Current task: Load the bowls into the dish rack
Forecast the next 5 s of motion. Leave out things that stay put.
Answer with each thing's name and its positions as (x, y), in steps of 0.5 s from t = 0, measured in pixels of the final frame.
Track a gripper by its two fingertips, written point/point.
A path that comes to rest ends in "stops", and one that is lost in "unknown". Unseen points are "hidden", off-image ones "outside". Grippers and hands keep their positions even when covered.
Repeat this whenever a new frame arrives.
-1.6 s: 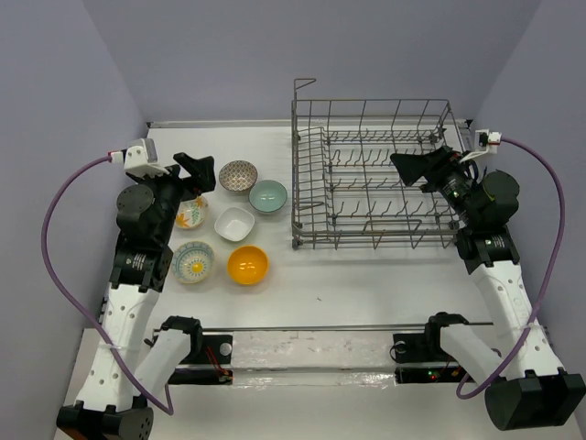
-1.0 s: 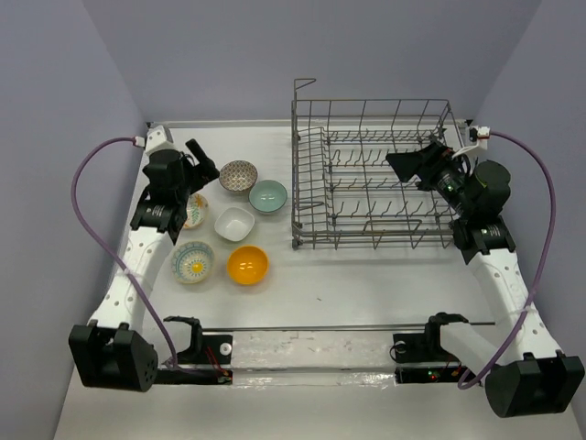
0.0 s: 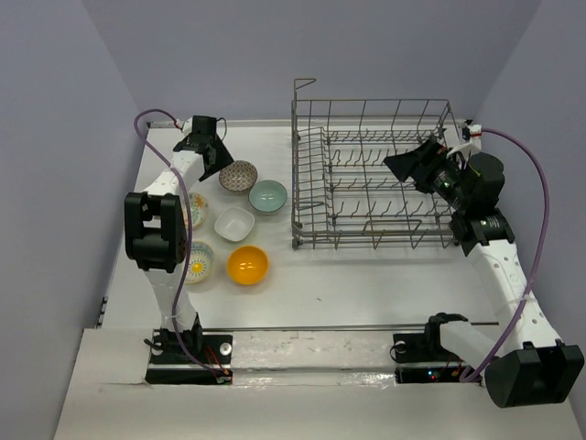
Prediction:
brown lattice-patterned bowl: (238, 177) (239, 176) (240, 175) (241, 149) (251, 98) (292, 125) (306, 135) (311, 137) (313, 137) hidden hidden
robot's left gripper: (210, 174)/(227, 164) (217, 181)/(230, 174) (226, 185)/(228, 185) (221, 162)/(221, 162) (234, 100)/(234, 100) (272, 125)/(272, 125) (286, 133)/(286, 133) (291, 135)/(291, 135) (294, 136)/(294, 136) (283, 130)/(315, 130) (241, 153)/(276, 153)
robot's right gripper: (385, 159)/(403, 167) (384, 159)/(403, 168) (384, 160)/(403, 169) (380, 157)/(398, 167) (359, 131)/(379, 137) (315, 140)/(340, 141) (320, 139)/(342, 139) (328, 137)/(337, 137) (331, 136)/(331, 136) (353, 134)/(354, 134) (449, 143)/(449, 143)

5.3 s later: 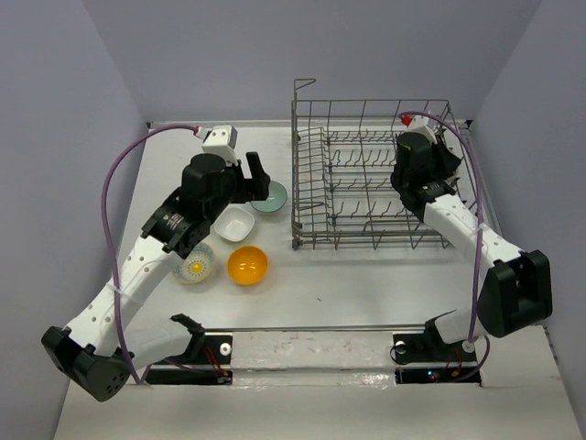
brown lattice-patterned bowl: hidden hidden (450, 177) (449, 178) (447, 182) (446, 185) (445, 186) (444, 187) (442, 186) (441, 187) (439, 190)
robot's left gripper: (237, 177)/(269, 177) (237, 182)/(267, 182) (239, 184)/(269, 184) stops
robot's right gripper: (460, 159)/(461, 159) (467, 156)/(468, 156) (469, 160)/(469, 160) (466, 164)/(467, 164) (465, 167)/(466, 167) (465, 170)/(465, 170) (464, 174)/(464, 173) (459, 173)/(461, 172) (450, 176)/(454, 174) (444, 174)/(451, 170) (437, 173)/(446, 170)

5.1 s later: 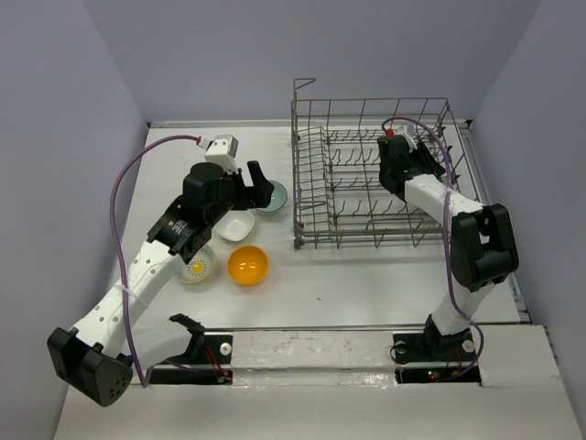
white bowl with orange flowers: (190, 211) hidden (190, 211) (190, 211) (190, 211) (190, 208) (217, 177) (262, 126) (307, 140) (324, 147) (327, 150)
robot's left gripper: (242, 185)/(272, 185) (229, 183)/(259, 180) (182, 214)/(207, 197) (163, 230)/(182, 209) (171, 234)/(180, 222) (177, 218)/(177, 218) (179, 188)/(179, 188) (231, 111)/(231, 111) (288, 139)/(288, 139) (304, 143)/(304, 143) (308, 145)/(308, 145)
robot's right gripper: (436, 173)/(444, 169) (414, 143)/(428, 143) (389, 145)/(404, 148) (377, 163)/(390, 166) (376, 165)/(390, 168) (375, 166)/(388, 168) (371, 166)/(385, 169) (355, 149)/(367, 151) (334, 143)/(347, 145) (339, 144)/(351, 145) (344, 147)/(344, 147)

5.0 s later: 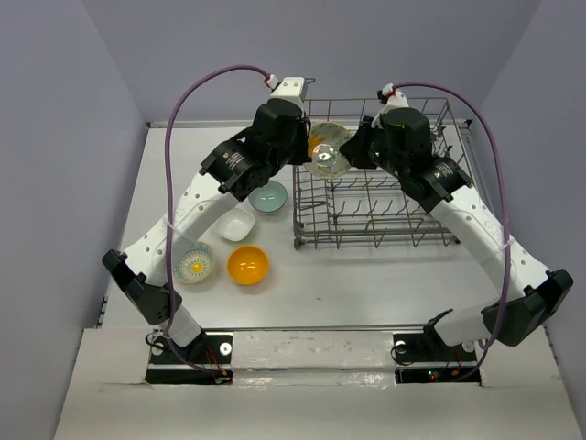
white bowl with orange flowers: (327, 150) (362, 157) (403, 164) (427, 172) (428, 179) (427, 183) (424, 185) (419, 188) (418, 188) (417, 189) (414, 192)
robot's left gripper: (307, 144)/(308, 144) (296, 132)/(328, 134) (212, 145)/(247, 139) (211, 183)/(239, 176) stops
robot's right gripper: (344, 147)/(344, 147) (356, 146)/(356, 146) (430, 151)/(430, 151) (442, 155)/(442, 155) (442, 164)/(442, 164) (439, 166)/(439, 165) (435, 170)/(436, 169) (427, 174)/(427, 174) (423, 178)/(426, 176) (417, 180)/(427, 174) (411, 172)/(423, 166)

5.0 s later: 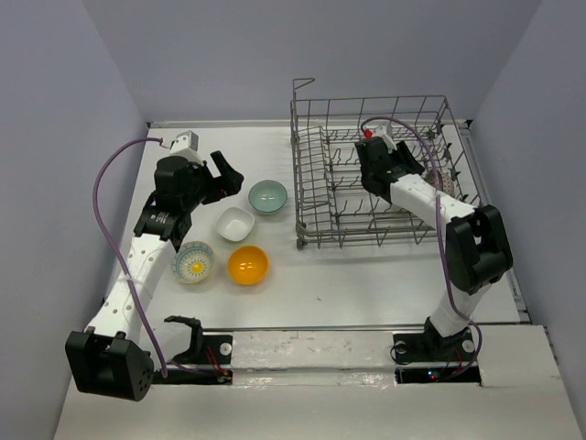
blue-patterned bowl with yellow centre: (193, 262) (193, 262) (193, 262) (193, 262) (193, 262) (193, 262) (191, 257) (189, 252) (187, 246) (189, 217) (193, 205)
robot's left gripper: (214, 183)/(241, 176) (203, 203)/(230, 191) (178, 225)/(202, 207) (191, 242)/(207, 224) (196, 254)/(210, 235) (199, 252)/(211, 237) (201, 248)/(207, 240) (200, 244)/(203, 240) (199, 230)/(202, 226) (202, 202)/(204, 199) (204, 190)/(209, 185)
robot's right gripper: (411, 173)/(423, 167) (408, 141)/(425, 142) (377, 159)/(392, 161) (371, 166)/(387, 167) (368, 170)/(383, 171) (367, 173)/(382, 173) (366, 173)/(381, 174) (364, 174)/(379, 175) stops

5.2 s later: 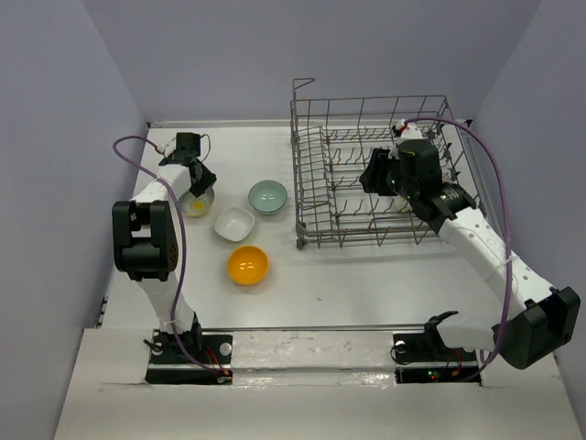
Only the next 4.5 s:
blue-patterned bowl with yellow centre: (195, 199) (195, 199) (195, 199) (194, 199) (194, 198) (197, 185) (202, 148) (253, 141) (286, 146) (297, 151)
robot's left gripper: (204, 190)/(211, 185) (186, 181)/(199, 169) (170, 216)/(182, 204) (175, 221)/(185, 210) (180, 209)/(180, 208) (181, 198)/(181, 198) (174, 163)/(174, 163) (231, 134)/(231, 134) (267, 147)/(267, 147) (276, 149)/(276, 149)
robot's right gripper: (361, 177)/(376, 178) (361, 177)/(376, 178) (361, 177)/(377, 178) (360, 177)/(377, 178) (361, 177)/(377, 178) (361, 177)/(377, 178) (354, 172)/(369, 173) (316, 151)/(328, 151) (307, 151)/(319, 150) (308, 152)/(316, 152)

